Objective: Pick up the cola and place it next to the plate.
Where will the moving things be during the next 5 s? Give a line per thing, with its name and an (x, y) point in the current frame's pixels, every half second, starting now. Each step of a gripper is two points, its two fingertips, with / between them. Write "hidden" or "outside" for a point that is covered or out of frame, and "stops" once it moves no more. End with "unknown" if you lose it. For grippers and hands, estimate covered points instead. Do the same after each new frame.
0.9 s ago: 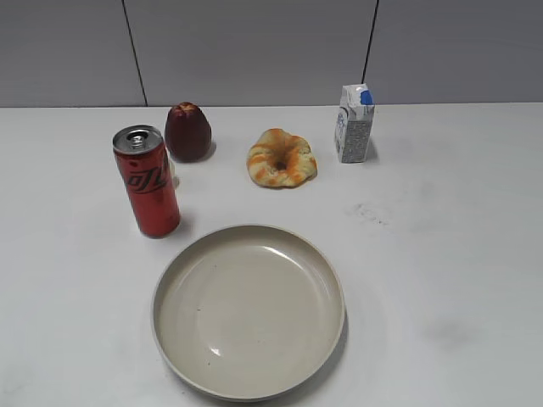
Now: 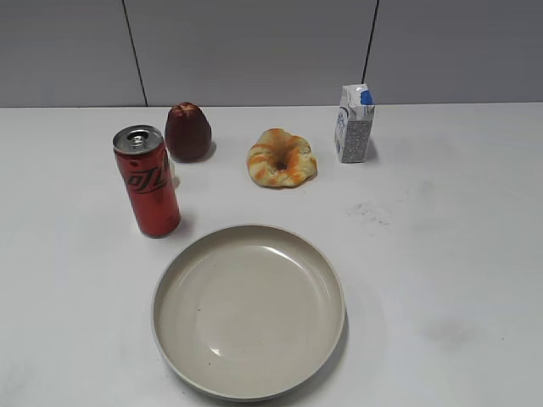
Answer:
red cola can: (148, 181) (148, 181) (148, 181) (148, 181) (148, 181) (148, 176) (148, 150) (220, 143) (382, 161) (416, 220) (404, 235)
robot's right gripper: outside (530, 148)/outside (301, 109)/(341, 95) (117, 111)/(171, 83) (104, 140)/(153, 114) (115, 164)/(158, 137) (119, 159)/(153, 138) (170, 30)/(210, 11) (405, 52)/(449, 32) (397, 193)/(438, 177) (393, 193)/(433, 178)

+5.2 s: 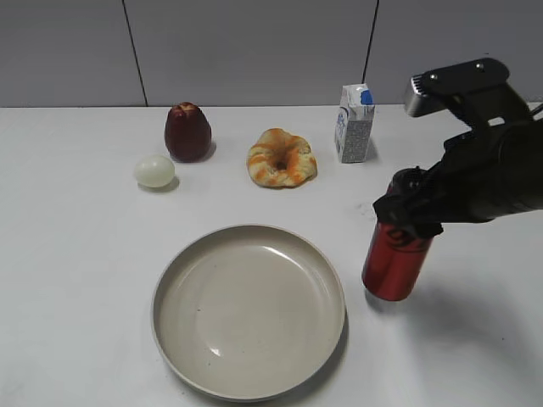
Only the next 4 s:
red cola can: (401, 237) (384, 249) (376, 253) stops
robot's right gripper: (387, 207)/(427, 192) (363, 229)/(400, 211) (355, 239)/(397, 214) (378, 108)/(431, 81) outside outside outside outside outside

